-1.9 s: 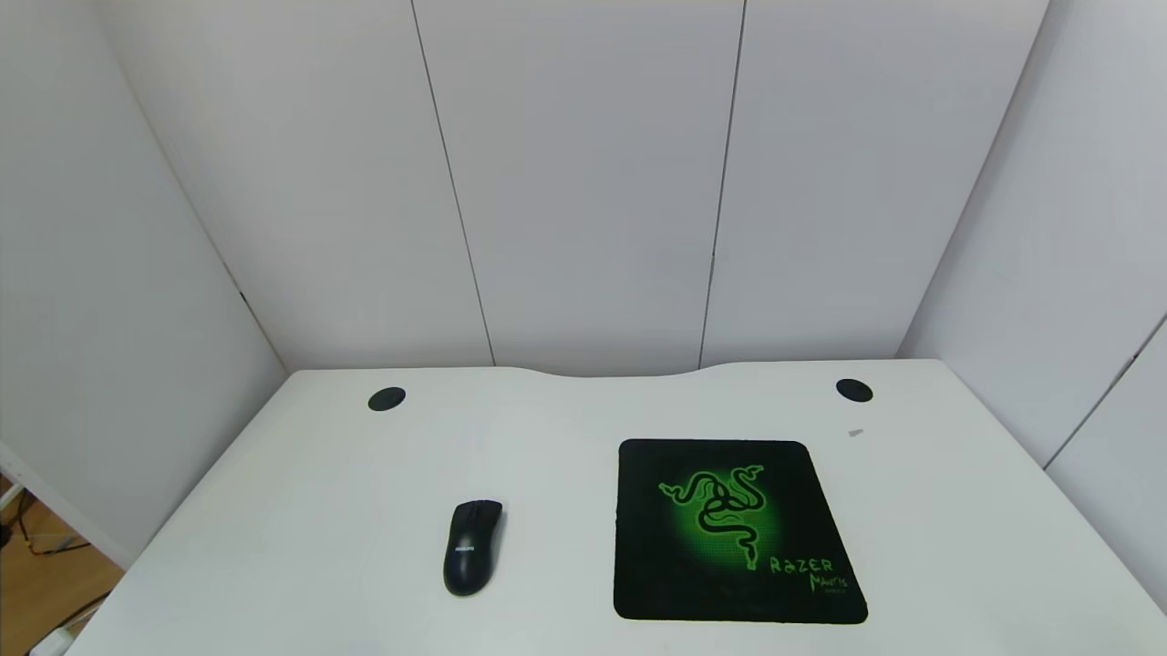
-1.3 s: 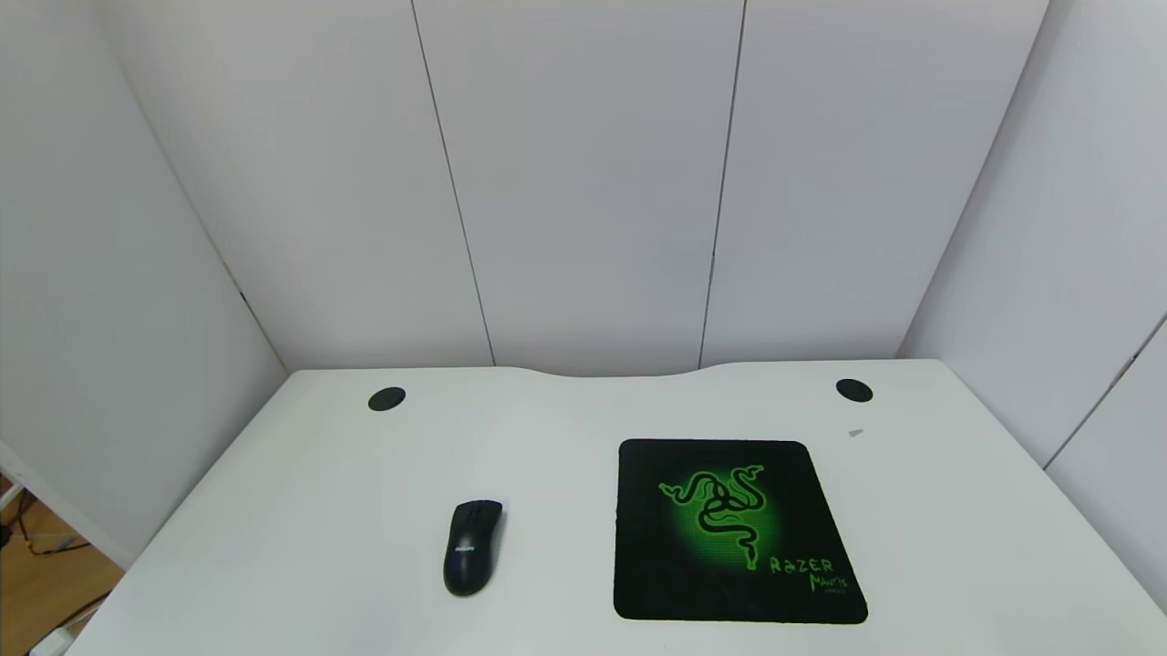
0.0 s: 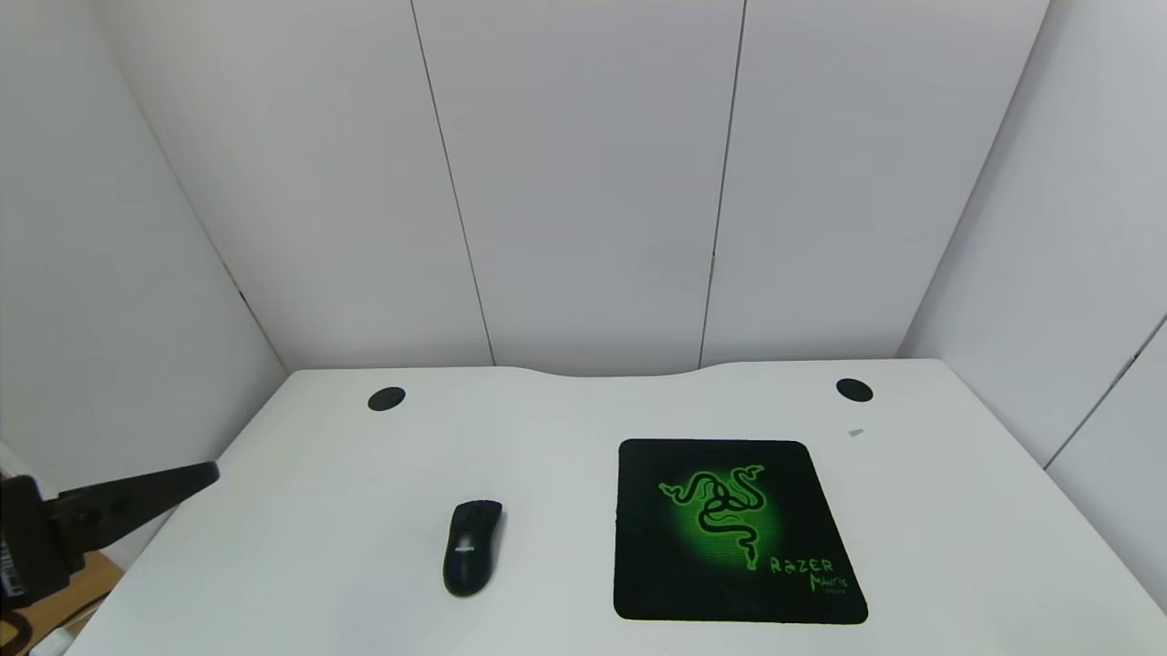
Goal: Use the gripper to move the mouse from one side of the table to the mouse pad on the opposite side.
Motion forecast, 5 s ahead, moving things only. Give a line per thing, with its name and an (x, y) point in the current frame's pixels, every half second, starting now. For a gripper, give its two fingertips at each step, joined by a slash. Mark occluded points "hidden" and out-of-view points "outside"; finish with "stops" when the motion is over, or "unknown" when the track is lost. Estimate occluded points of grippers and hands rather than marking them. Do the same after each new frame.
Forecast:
robot's left gripper: (59, 489)/(189, 455) (183, 493)/(301, 450) (270, 502)/(385, 470) (332, 523)/(438, 501) (370, 543)/(466, 529) (397, 536)/(485, 526) (415, 545)/(498, 534) (417, 547)/(498, 537) (437, 545)/(480, 539) (437, 546)/(479, 540) (427, 533)/(471, 527)

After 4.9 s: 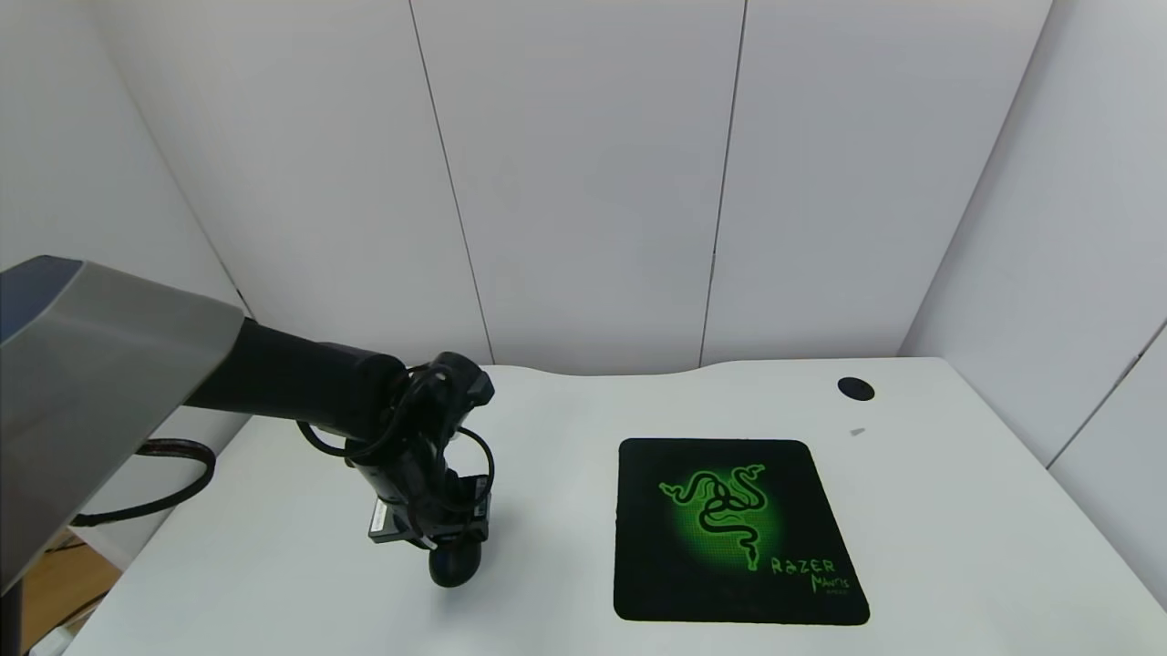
black computer mouse: (459, 538) (473, 519) (523, 506) (571, 503) (620, 502) (661, 513) (677, 540) (674, 541) stops
robot's left gripper: (431, 532)/(474, 527) (433, 515)/(480, 509) (494, 497)/(542, 488) (541, 489)/(590, 480) (597, 481)/(644, 472) (645, 504)/(689, 495) (652, 533)/(695, 527) (648, 531)/(689, 525) stops

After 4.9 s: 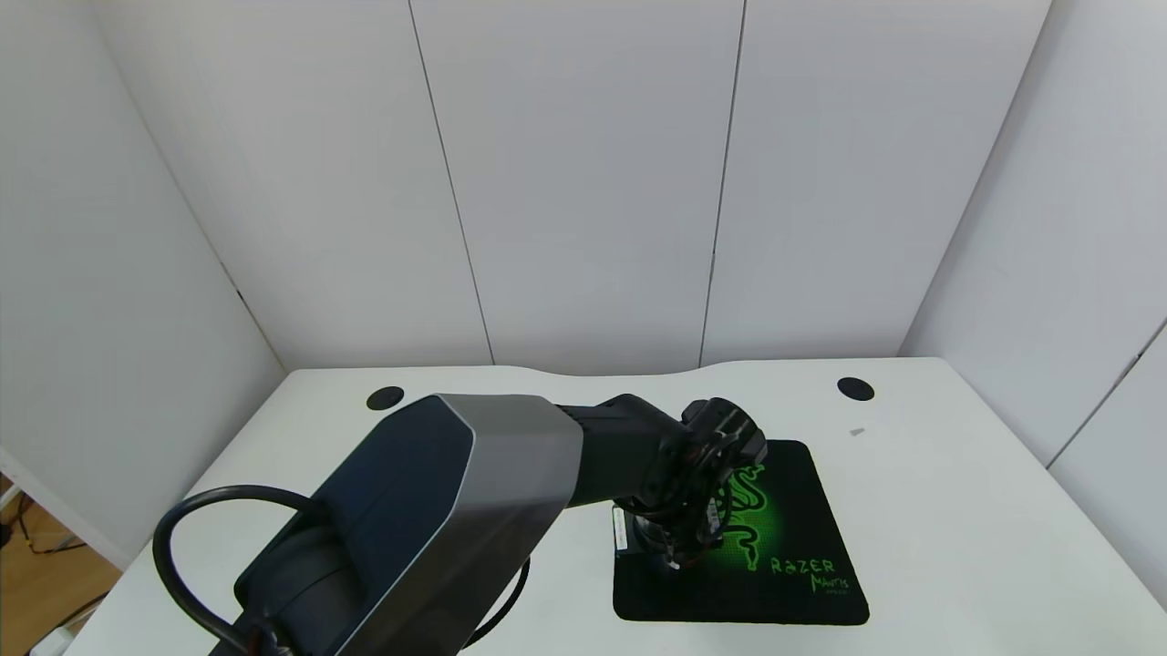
robot's left gripper: (643, 531)/(684, 525) (632, 533)/(695, 526) (627, 528)/(700, 520) (601, 494)/(678, 485) (487, 415)/(565, 396) (366, 397)/(450, 377) (234, 388)/(334, 365) (76, 393)/(201, 364) outside/(62, 439) outside outside

